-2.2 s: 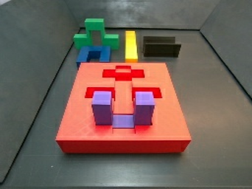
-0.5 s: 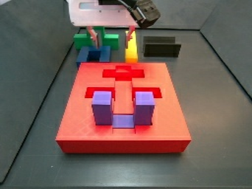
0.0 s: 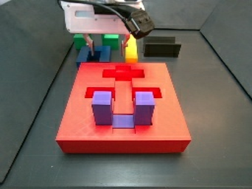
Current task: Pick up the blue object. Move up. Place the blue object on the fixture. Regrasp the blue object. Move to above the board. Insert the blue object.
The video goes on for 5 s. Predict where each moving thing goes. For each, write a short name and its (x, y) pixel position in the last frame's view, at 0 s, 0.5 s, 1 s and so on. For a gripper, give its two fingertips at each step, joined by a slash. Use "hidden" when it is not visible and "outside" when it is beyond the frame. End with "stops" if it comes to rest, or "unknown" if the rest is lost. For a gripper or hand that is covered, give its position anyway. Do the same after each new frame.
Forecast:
blue U-shaped block: (94, 56) (94, 56) (94, 56) (94, 56) (94, 56) (92, 56) (92, 55) (93, 54) (93, 52) (93, 37) (105, 31)
gripper: (121, 54)/(94, 54) (119, 59)/(93, 58) (118, 63)/(92, 62) (117, 67)/(91, 65) (116, 66)/(91, 65) (110, 65)/(98, 64) (110, 64)/(98, 63) (109, 64)/(97, 63) (110, 60)/(98, 60) (109, 46)/(97, 45) (124, 38)/(111, 37)

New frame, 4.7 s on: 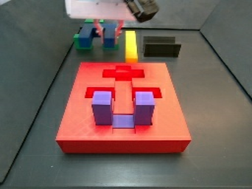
blue U-shaped block: (98, 35) (110, 28) (122, 22) (133, 19) (142, 19) (150, 22) (157, 25) (163, 27) (164, 27) (167, 29) (167, 33)
gripper: (115, 43)/(103, 43) (129, 35)/(117, 35) (140, 29)/(128, 29) (151, 26)/(139, 25) (160, 26)/(147, 25) (166, 31)/(154, 30) (177, 31)/(165, 32) (183, 26)/(171, 27) (183, 26)/(172, 26) (187, 26)/(175, 27) (186, 31)/(174, 31)

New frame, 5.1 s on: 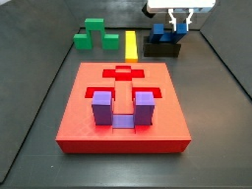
blue U-shaped block: (167, 34) (167, 35) (165, 37) (165, 39) (165, 39) (165, 39) (165, 39) (164, 39) stops
gripper: (186, 31)/(175, 32) (185, 32)/(173, 33) (183, 34)/(171, 35) (195, 29)/(169, 30) (200, 22)/(173, 22) (199, 26)/(173, 25) (194, 31)/(169, 29) (186, 34)/(161, 32) (185, 29)/(160, 28) (187, 26)/(162, 26) (189, 29)/(164, 29)

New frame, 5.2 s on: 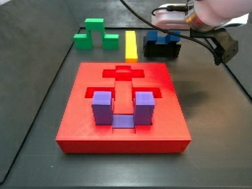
blue U-shaped block: (163, 39) (163, 39) (163, 39) (164, 38) (165, 38) (165, 35) (171, 21) hidden hidden hidden hidden
gripper: (191, 31)/(165, 30) (189, 33)/(164, 33) (186, 39)/(161, 38) (179, 39)/(168, 39) (181, 38)/(170, 38) (181, 38)/(170, 38) (190, 12)/(177, 11) outside outside outside outside

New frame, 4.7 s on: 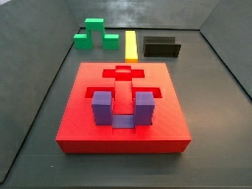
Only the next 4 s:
blue U-shaped block: hidden hidden (102, 0) (129, 24) (130, 48) (129, 50) (127, 51) (126, 53) (123, 55)
gripper: outside outside outside (159, 10)/(139, 9) (156, 37)/(138, 37) (155, 43)/(137, 42) (152, 42)/(134, 42) (151, 43)/(134, 43) (145, 45)/(128, 45)

